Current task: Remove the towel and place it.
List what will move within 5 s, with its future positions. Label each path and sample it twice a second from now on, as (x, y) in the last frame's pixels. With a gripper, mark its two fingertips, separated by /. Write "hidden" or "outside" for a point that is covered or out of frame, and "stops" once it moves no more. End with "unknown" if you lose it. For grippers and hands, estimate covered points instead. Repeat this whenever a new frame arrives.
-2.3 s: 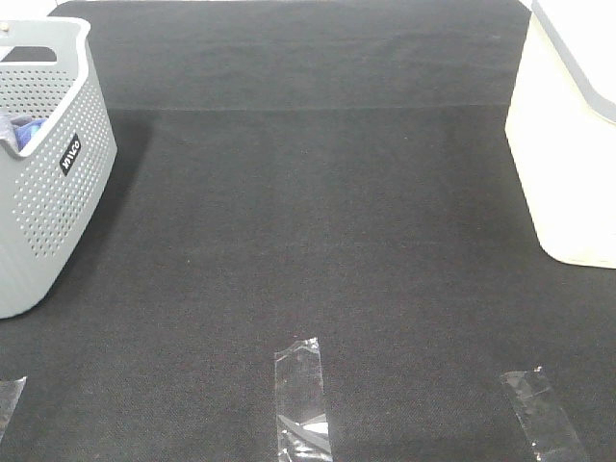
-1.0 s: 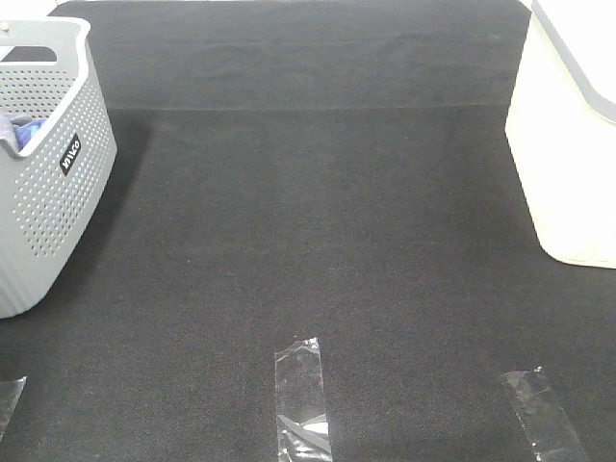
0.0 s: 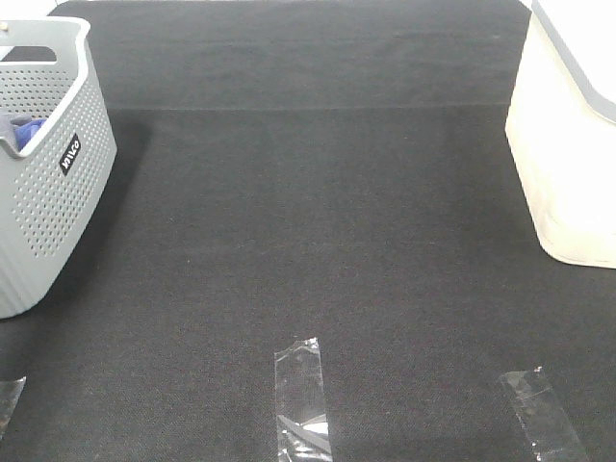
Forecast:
grey-purple towel: (5, 133) (5, 133) (5, 133) (5, 133) (5, 132) (5, 128) (19, 84) (73, 52) (133, 81) (191, 101) (230, 106)

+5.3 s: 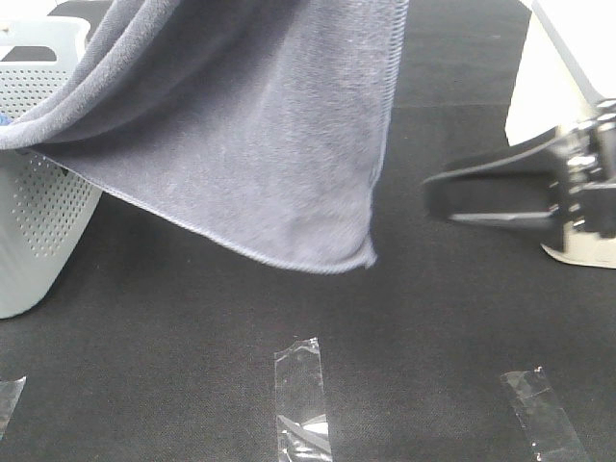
grey-purple towel: (241, 114) (243, 110) (243, 110) (243, 110) (244, 108) (254, 107) (279, 106) (304, 105) (332, 99) (362, 89) (332, 56)
right gripper: (425, 197)/(450, 175) (356, 245)/(384, 216) (342, 231)/(365, 213) (326, 244)/(336, 236) (330, 238)/(336, 233) (335, 235)/(340, 231) outside outside outside outside outside

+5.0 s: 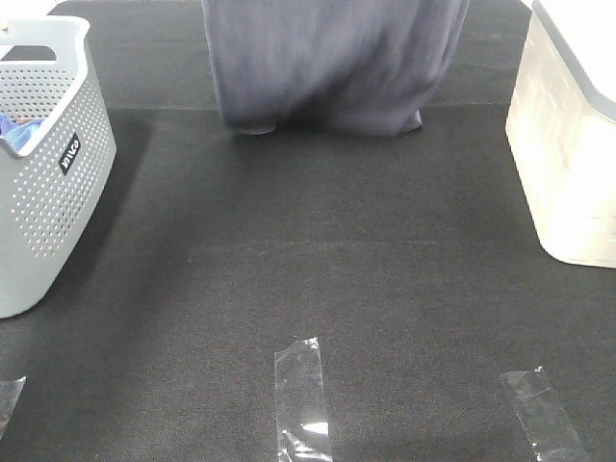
grey-purple towel: (332, 56) (350, 77) (366, 148) (359, 196) (349, 251) (359, 304) (375, 322) (370, 332) stops
left gripper: outside outside (192, 156)/(200, 157) (175, 236)/(183, 238) (151, 352)/(160, 354) (154, 457)/(164, 460) outside outside outside outside outside
right gripper: outside outside (510, 106)/(518, 108) (539, 206)/(548, 207) (577, 337)/(587, 338) (604, 431)/(613, 435) outside outside outside outside outside

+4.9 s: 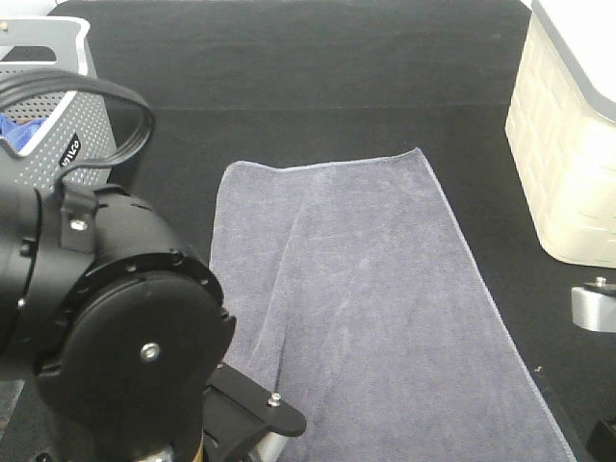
left gripper: outside outside (134, 291)/(217, 322) (145, 223)/(210, 241) (159, 165)/(209, 171) (204, 175)/(240, 176) (202, 176)/(238, 178) (211, 190)/(231, 193) (220, 177)/(228, 179) (216, 177)/(222, 178) (210, 178)/(216, 179)
right gripper: outside (583, 404)/(614, 404) (556, 314)/(609, 313) (533, 292)/(590, 291) (513, 272)/(574, 271) (518, 271)/(577, 269) (520, 272)/(578, 269) (521, 272)/(579, 269) (498, 237)/(554, 235) (449, 184)/(496, 179) (396, 128)/(432, 121)

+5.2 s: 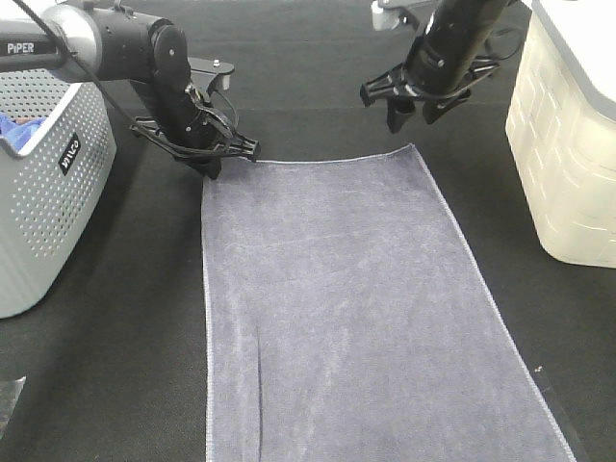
grey-purple towel: (362, 330) (362, 330) (362, 330) (359, 320) (359, 299) (359, 279) (360, 278) (362, 293) stops
left gripper: (210, 178)/(216, 179) (213, 174)/(218, 175) (213, 173)/(218, 174) (209, 171)/(214, 172) (213, 110)/(218, 112) (220, 51)/(225, 53) (231, 67)/(234, 70) (237, 104)/(240, 107) (236, 102)/(242, 113) (233, 91)/(242, 112) (233, 95)/(241, 120)
right gripper: (394, 131)/(429, 122) (402, 160)/(434, 153) (403, 174)/(409, 172) (412, 145)/(418, 143) (415, 90)/(421, 90) (412, 39)/(418, 40) (401, 50)/(406, 52) (397, 90)/(402, 93) (400, 81)/(404, 94) (403, 60)/(407, 85) (406, 58)/(410, 86)

